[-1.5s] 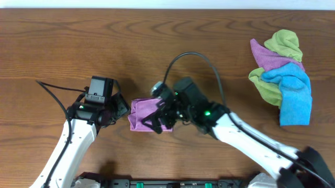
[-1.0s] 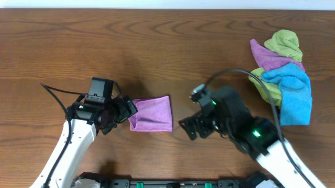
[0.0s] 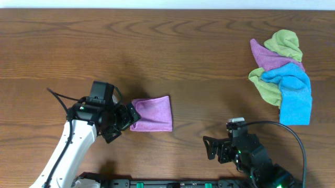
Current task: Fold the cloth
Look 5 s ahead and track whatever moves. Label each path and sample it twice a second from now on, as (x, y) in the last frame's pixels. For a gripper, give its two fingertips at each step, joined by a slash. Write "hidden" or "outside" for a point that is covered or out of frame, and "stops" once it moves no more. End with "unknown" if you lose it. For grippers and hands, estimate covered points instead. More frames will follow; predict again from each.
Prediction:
folded purple cloth: (151, 114) (151, 114) (151, 114) (153, 114) (150, 98) (133, 67) (112, 42) (99, 29) (101, 42) (101, 51) (99, 51)
robot's left gripper: (122, 132)/(140, 117) (127, 136)/(143, 121) (129, 130)/(144, 115) (133, 125)/(144, 113) (143, 106)/(143, 106) (115, 47)/(115, 47) (97, 34)/(97, 33) (89, 26)/(89, 26) (92, 49)/(93, 46) (88, 72)/(93, 65) (66, 71)/(82, 53)

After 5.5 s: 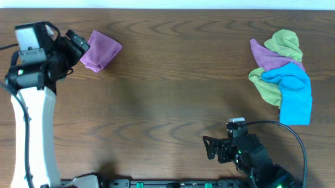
robot's left gripper: (69, 60)/(85, 40) (57, 68)/(79, 51) (53, 103)/(85, 95) (53, 121)/(88, 116) (72, 123)/(101, 120) (81, 125)/(109, 125) (84, 126)/(112, 128) (88, 129)/(114, 131) (86, 134)/(112, 134) stops

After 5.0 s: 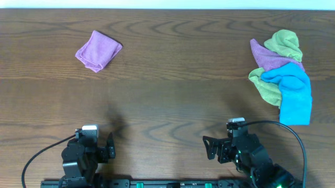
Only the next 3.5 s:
robot's right gripper: (204, 138)/(227, 135) (212, 132)/(236, 132) (233, 128)/(260, 130) (234, 130)/(261, 131) (237, 129)/(264, 130) stops

